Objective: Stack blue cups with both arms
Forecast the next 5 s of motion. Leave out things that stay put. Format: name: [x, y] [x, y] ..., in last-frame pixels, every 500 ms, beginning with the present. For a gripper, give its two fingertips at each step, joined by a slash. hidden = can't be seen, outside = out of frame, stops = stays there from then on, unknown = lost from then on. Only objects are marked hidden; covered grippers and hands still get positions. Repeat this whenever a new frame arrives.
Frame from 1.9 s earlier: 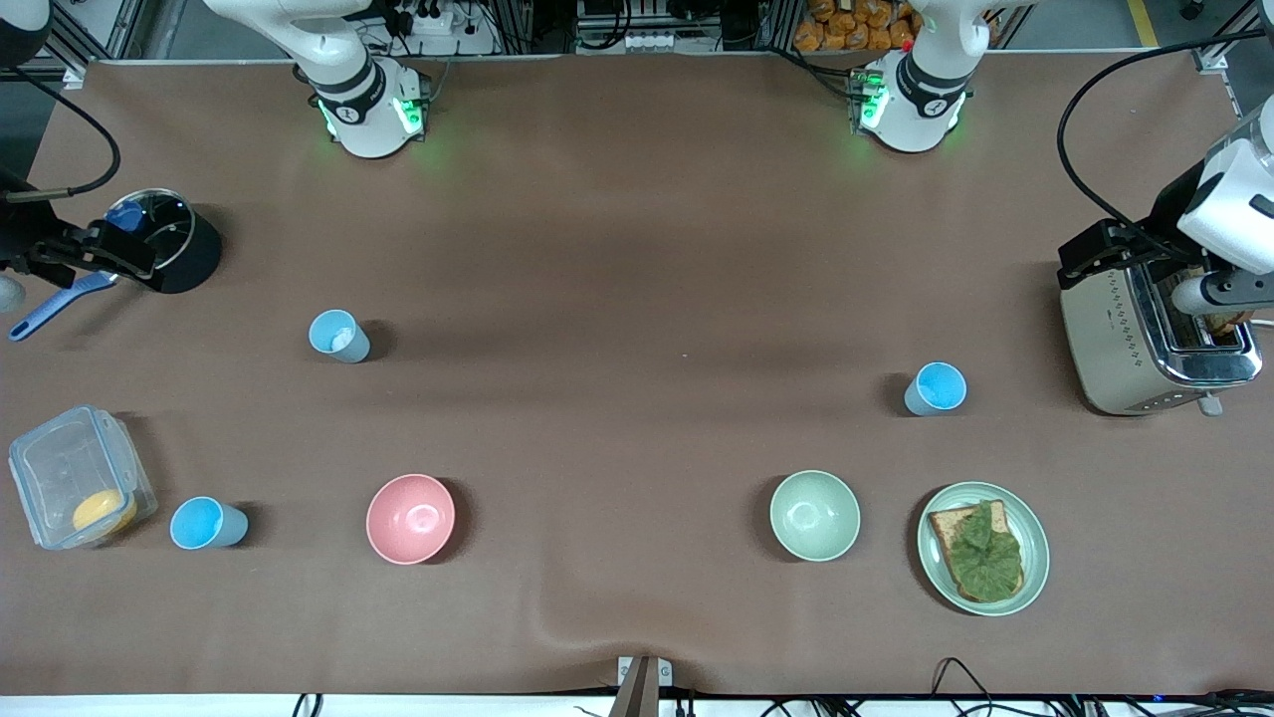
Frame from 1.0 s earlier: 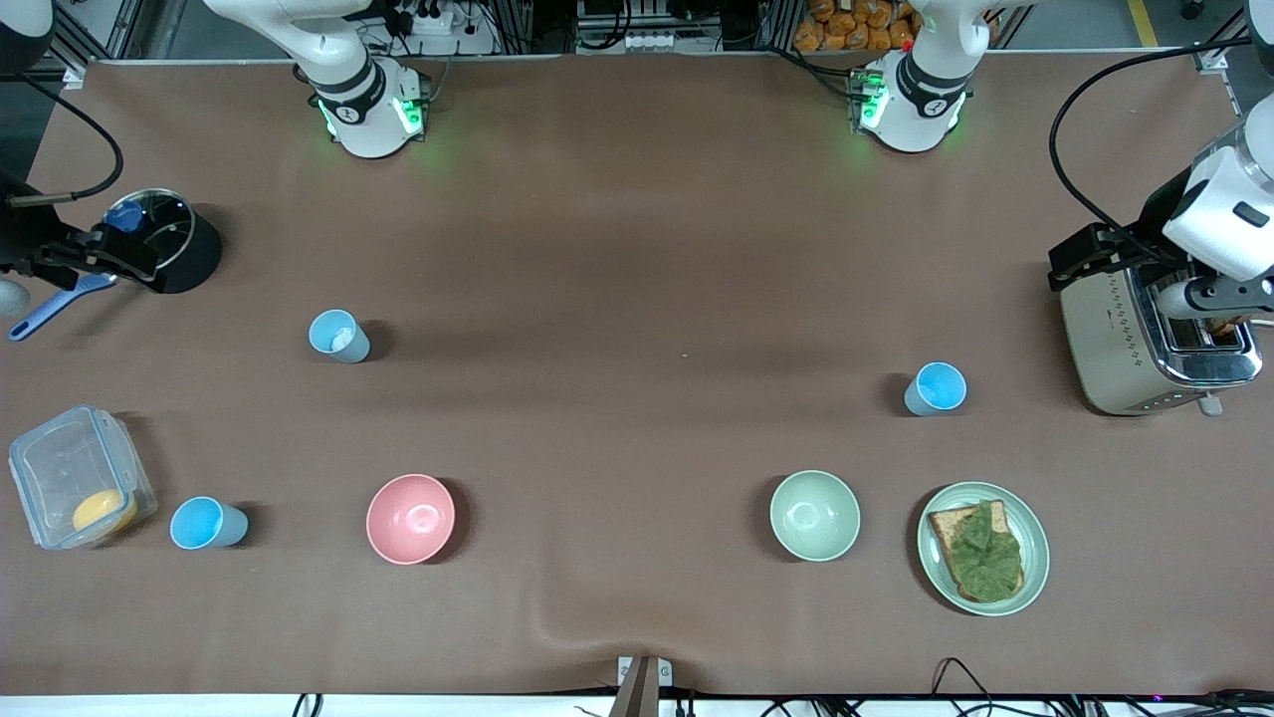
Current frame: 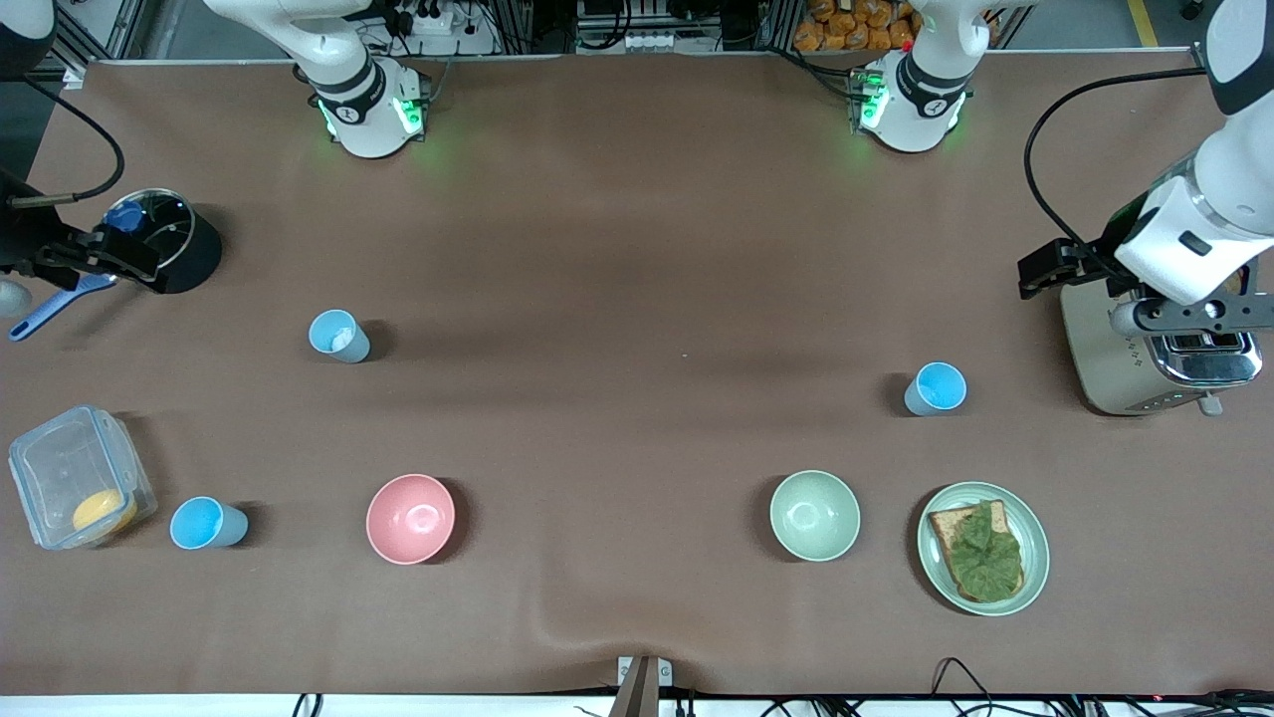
robot's left gripper: [1026, 293]/[1106, 290] [999, 302]/[1076, 301] [941, 312]/[1021, 313] [976, 343]/[1048, 338] [948, 361]/[1011, 356] [941, 378]/[997, 372] [933, 384]/[986, 378] [929, 386]/[979, 380] [932, 385]/[970, 381] [938, 384]/[960, 382] [955, 386]/[957, 386]
robot's right gripper: [80, 283]/[161, 286] [82, 284]/[163, 287] [104, 298]/[182, 301] [120, 303]/[198, 304] [155, 315]/[227, 316] [226, 335]/[292, 331] [293, 347]/[350, 341] [321, 334]/[374, 328] [331, 332]/[381, 327] [351, 332]/[372, 329] [360, 331]/[362, 331]

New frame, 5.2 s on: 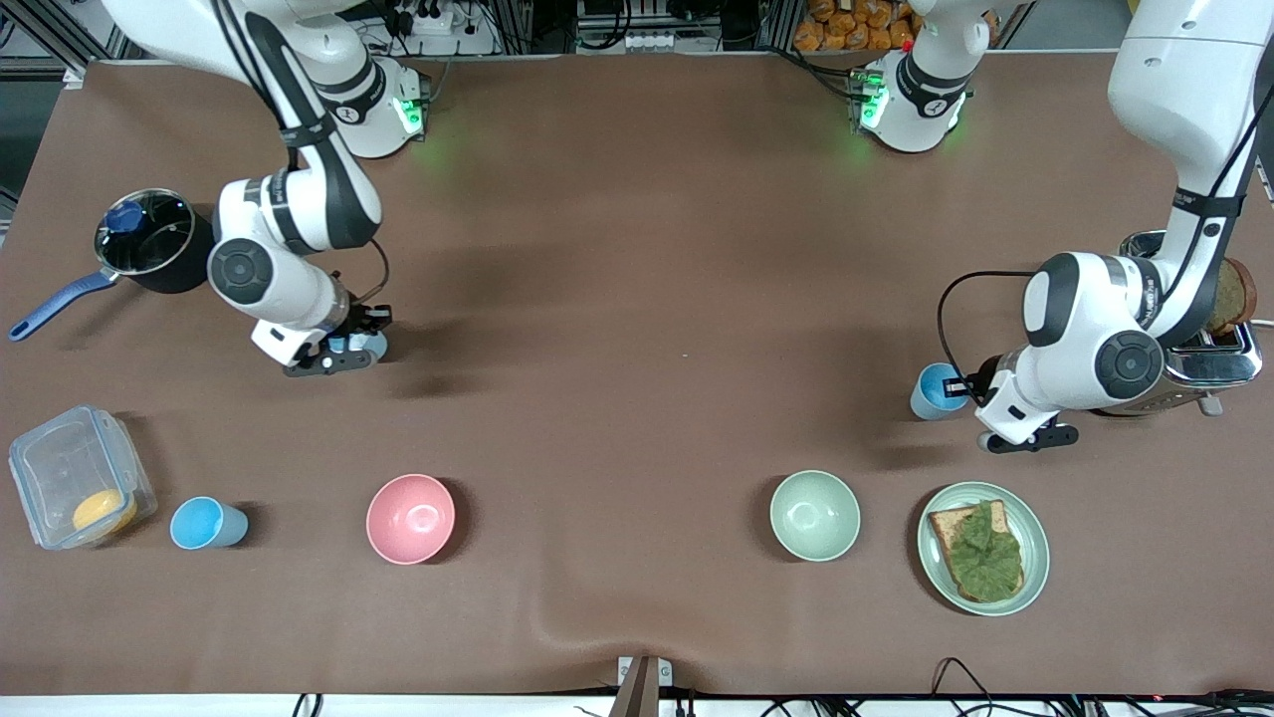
blue cup: [358, 339] [441, 326] [536, 324] [584, 330] [592, 335] stops
blue cup: [942, 390] [950, 395] [945, 400] [911, 386] [880, 370] [847, 356] [811, 344] [747, 317] [679, 305] [620, 306] [595, 311]
robot's left gripper: [958, 389]/[960, 389] [967, 392]/[968, 392] [966, 398]/[968, 397] [929, 383]/[931, 383] [894, 366]/[896, 366] [864, 352]/[865, 352] [833, 341]/[835, 341] [771, 312]/[773, 311] [696, 295]/[697, 294] [630, 293]/[632, 293] [614, 296]/[616, 296]
robot's right gripper: [370, 329]/[372, 329] [451, 317]/[453, 317] [555, 309]/[557, 309] [603, 318]/[604, 317] [608, 328]/[610, 328] [597, 331]/[621, 329] [590, 339]/[643, 334] [519, 353]/[578, 347] [439, 375]/[501, 373] [348, 387]/[412, 388] [251, 365]/[314, 372]

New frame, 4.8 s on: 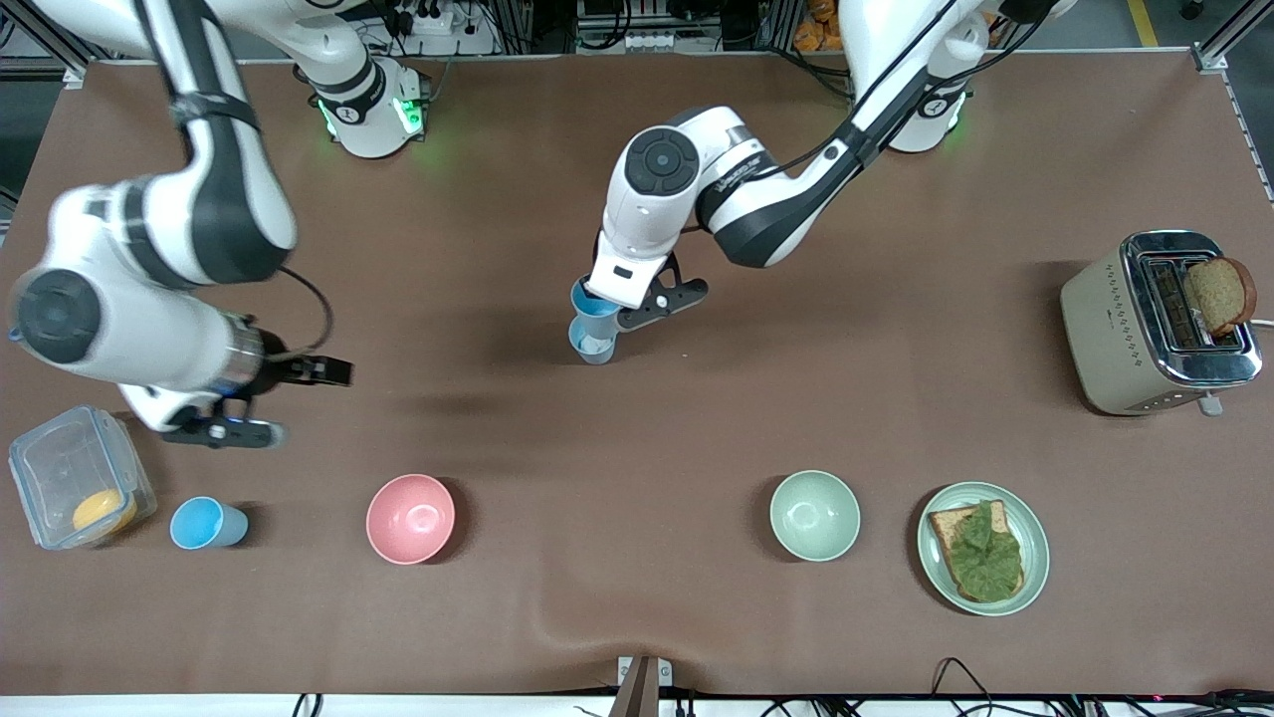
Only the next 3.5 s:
robot's left gripper: [617, 295]/[618, 295] [609, 300]/[611, 299] [606, 304]/[608, 304] [594, 321]/[628, 306] [678, 360]/[734, 332] [878, 350]/[948, 328] [1003, 329]/[1083, 317] [1059, 289]/[1148, 284]
robot's right gripper: [280, 374]/[344, 378] [218, 352]/[280, 362] [150, 346]/[219, 343] [80, 289]/[155, 287] [64, 237]/[143, 238] [65, 225]/[146, 224] stops

